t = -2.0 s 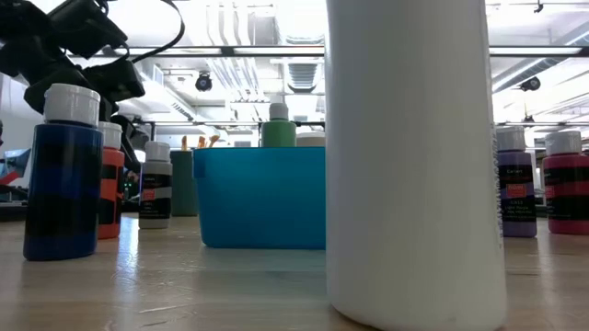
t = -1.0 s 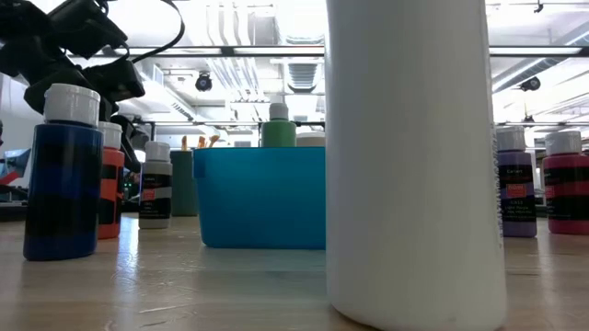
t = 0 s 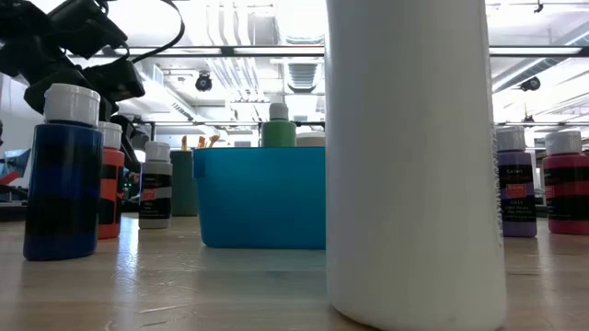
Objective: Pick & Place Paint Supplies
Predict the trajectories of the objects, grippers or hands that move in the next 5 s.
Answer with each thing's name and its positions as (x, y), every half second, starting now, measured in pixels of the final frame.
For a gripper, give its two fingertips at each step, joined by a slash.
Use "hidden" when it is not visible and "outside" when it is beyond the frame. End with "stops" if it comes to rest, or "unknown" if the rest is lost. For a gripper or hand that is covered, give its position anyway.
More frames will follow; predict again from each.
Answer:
large white paint bottle: (412, 147) (406, 147) (399, 147) (386, 147) (386, 147) (395, 144) (395, 128) (385, 104) (371, 85) (345, 85) (319, 85)
robot's right gripper: outside outside outside outside outside outside outside outside outside outside (322, 3)/(322, 18)

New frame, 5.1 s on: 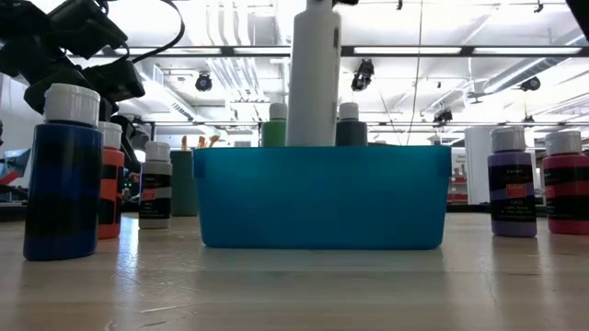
large white paint bottle: (314, 85) (317, 127) (310, 147) (315, 156) (319, 168) (315, 168) stops
robot's right gripper: (321, 16)/(321, 29) (319, 72)/(318, 80) (308, 89)/(307, 97) (317, 106)/(316, 113) (320, 119)/(319, 125) (317, 119)/(316, 125) (318, 119)/(317, 126) (321, 99)/(320, 111) (319, 27)/(319, 42) (321, 21)/(321, 27) (316, 23)/(316, 23)

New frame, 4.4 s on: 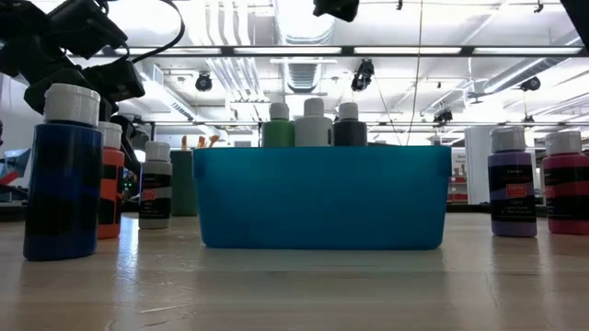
robot's right gripper: (317, 18)/(317, 26) (308, 17)/(308, 19) (361, 54)/(361, 54) (396, 79)/(398, 83) (411, 108)/(413, 112) (429, 144)/(428, 148) (424, 156)/(422, 160) (423, 167)/(421, 171) (424, 183)/(424, 185) stops

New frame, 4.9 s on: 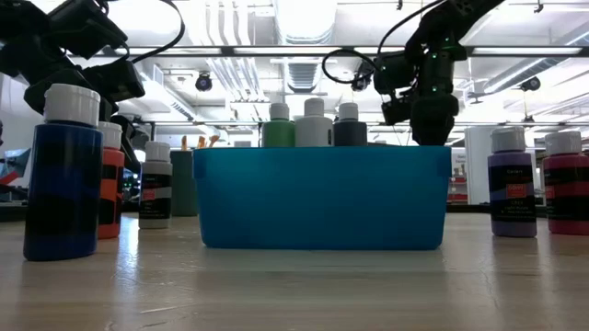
small orange paint bottle: hidden hidden hidden hidden (421, 167) (411, 136) (404, 103) (400, 83) (391, 84) (374, 114) (364, 142)
robot's right gripper: (425, 183)/(425, 185) (417, 177)/(418, 179) (417, 171)/(417, 173) (420, 167)/(420, 169) (419, 158)/(418, 160) (411, 126)/(409, 131) (405, 95)/(403, 101) (408, 70)/(405, 78) (400, 70)/(398, 79) (375, 95)/(373, 101) (359, 125)/(357, 129)

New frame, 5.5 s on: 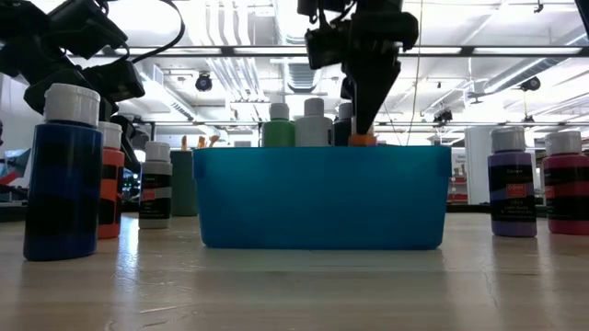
small orange paint bottle: (362, 168) (362, 176) (362, 183) stops
robot's right gripper: (360, 146)/(359, 150) (354, 158)/(356, 161) (359, 172)/(364, 174) (356, 176)/(362, 178) (354, 171)/(364, 175) (357, 133)/(368, 144) (423, 81)/(424, 97) (489, 96)/(489, 109) (503, 122)/(503, 133) (501, 142)/(504, 155) (498, 160)/(503, 169)

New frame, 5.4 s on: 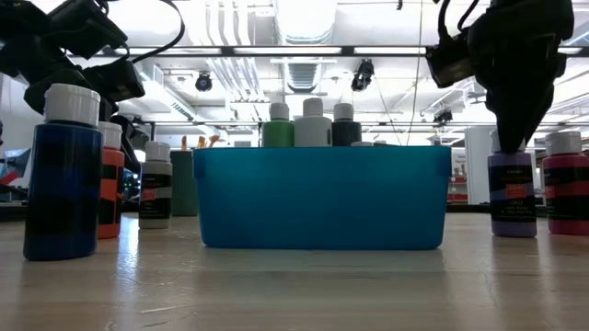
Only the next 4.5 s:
small purple paint bottle: (512, 183) (512, 183) (505, 176) (472, 121) (434, 85) (400, 99) (368, 130) (350, 158) (342, 182) (341, 187)
robot's right gripper: (505, 174)/(509, 180) (505, 173)/(508, 178) (502, 166)/(503, 170) (478, 113)/(480, 120) (437, 60)/(439, 71) (409, 87)/(410, 96) (374, 118)/(376, 124) (343, 133)/(348, 138) (339, 163)/(345, 165) (335, 164)/(342, 168)

